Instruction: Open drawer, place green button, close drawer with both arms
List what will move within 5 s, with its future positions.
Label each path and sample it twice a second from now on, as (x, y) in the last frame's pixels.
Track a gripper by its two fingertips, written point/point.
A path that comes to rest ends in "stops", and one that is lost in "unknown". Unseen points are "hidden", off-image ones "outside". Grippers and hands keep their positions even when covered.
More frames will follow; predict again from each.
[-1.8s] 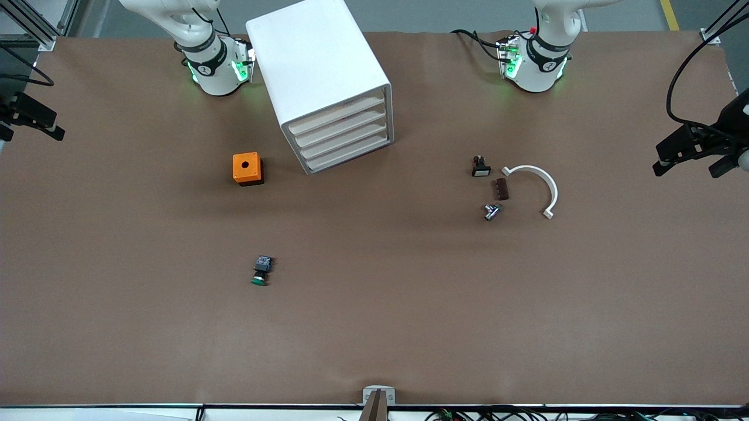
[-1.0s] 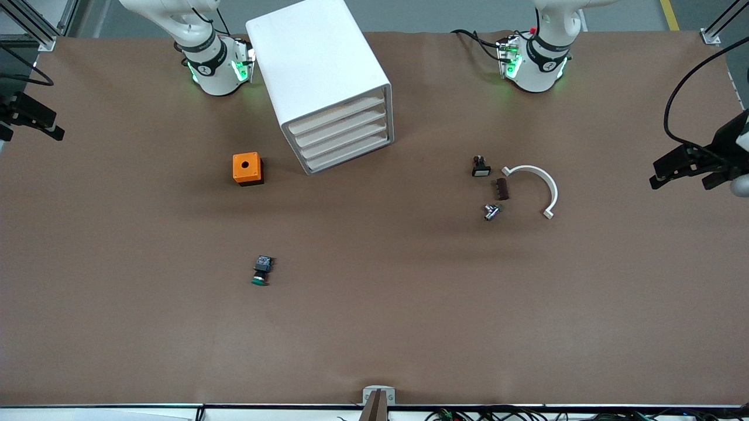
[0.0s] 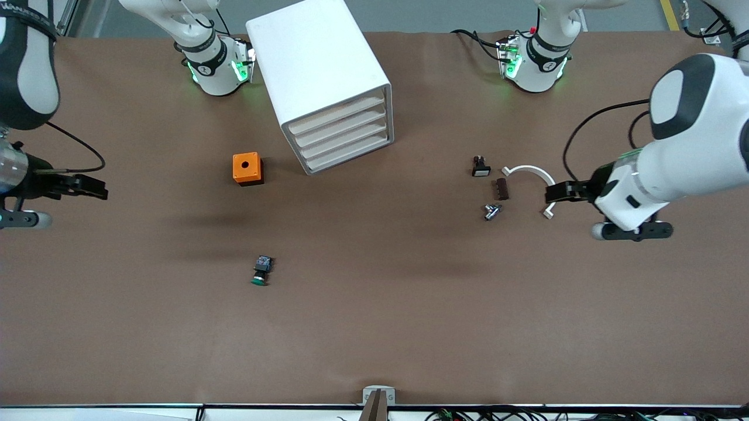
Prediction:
green push button: (262, 270) (262, 270) (262, 270) (262, 270) (262, 270) (262, 270) (262, 270) (245, 272) (227, 273) stops
robot's left gripper: (545, 199)/(584, 198) (455, 198)/(484, 176) (419, 208)/(430, 174) (403, 204)/(405, 177) (385, 185)/(383, 166) (369, 160)/(368, 150) (363, 148)/(362, 139) (357, 138)/(356, 128) (353, 128)/(352, 122) (354, 128)/(353, 126) (362, 144)/(362, 141)
robot's right gripper: (63, 195)/(105, 196) (139, 227)/(176, 234) (208, 251)/(240, 261) (231, 259)/(261, 267) (244, 259)/(273, 266) (245, 258)/(273, 265) (255, 261)/(270, 265) (252, 260)/(265, 264) (224, 260)/(238, 264) (222, 259)/(236, 262) (227, 255)/(240, 260)

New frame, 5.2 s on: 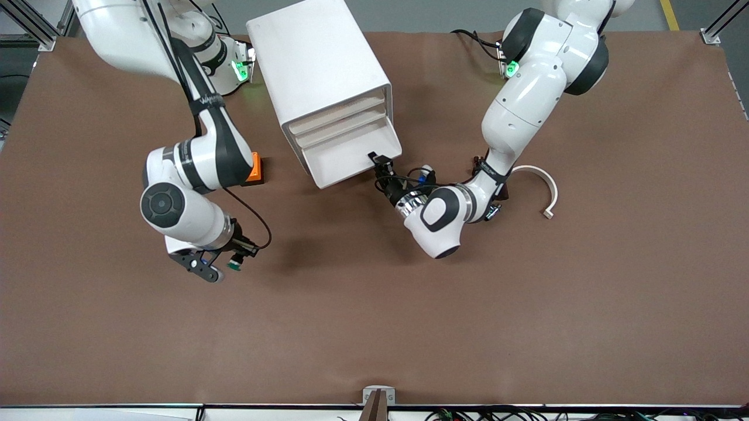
green push button: (238, 258) (295, 217) (338, 176) (358, 163) (369, 163) (376, 165) hidden (376, 165) hidden hidden hidden
white drawer: (341, 138) (351, 158) (352, 160) (352, 160) (352, 160) (352, 160) (352, 160) (352, 160) (352, 160) (351, 159) (343, 144)
robot's left gripper: (369, 155)/(369, 152) (382, 175)/(382, 172) (386, 188)/(386, 175) (383, 209)/(396, 181) (392, 223)/(414, 198) (406, 247)/(433, 227) (404, 252)/(433, 235) (389, 236)/(417, 221) (366, 217)/(395, 205) (354, 204)/(383, 193) (346, 188)/(374, 178)
robot's right gripper: (241, 242)/(253, 249) (304, 200)/(314, 210) (342, 165)/(350, 177) (365, 152)/(372, 163) (376, 154)/(382, 165) (379, 153)/(392, 173) (337, 176)/(365, 194) (237, 204)/(276, 210) (113, 191)/(158, 191) (52, 185)/(98, 185) (45, 186)/(90, 186)

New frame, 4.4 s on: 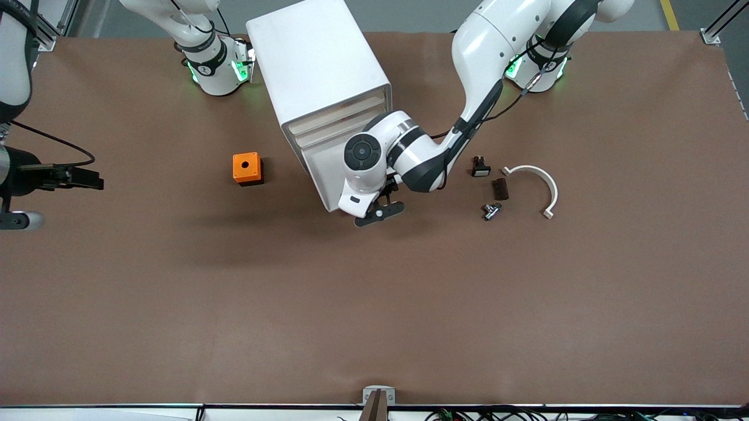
white drawer: (352, 160) (344, 145) (336, 130) (331, 121) stops
robot's left gripper: (355, 205)/(384, 194) (347, 190)/(375, 180) (337, 174)/(365, 163) (330, 162)/(357, 150) (327, 158)/(352, 145) (325, 164)/(351, 150) (347, 191)/(378, 173) (447, 146)/(487, 131) (593, 144)/(637, 135) (640, 168)/(688, 160) (662, 196)/(709, 189)
robot's right gripper: (56, 186)/(101, 185) (46, 186)/(91, 186) (44, 186)/(90, 187) (20, 163)/(70, 163) (19, 146)/(69, 146) (30, 133)/(78, 134) (28, 137)/(77, 137) (38, 133)/(84, 134) stops

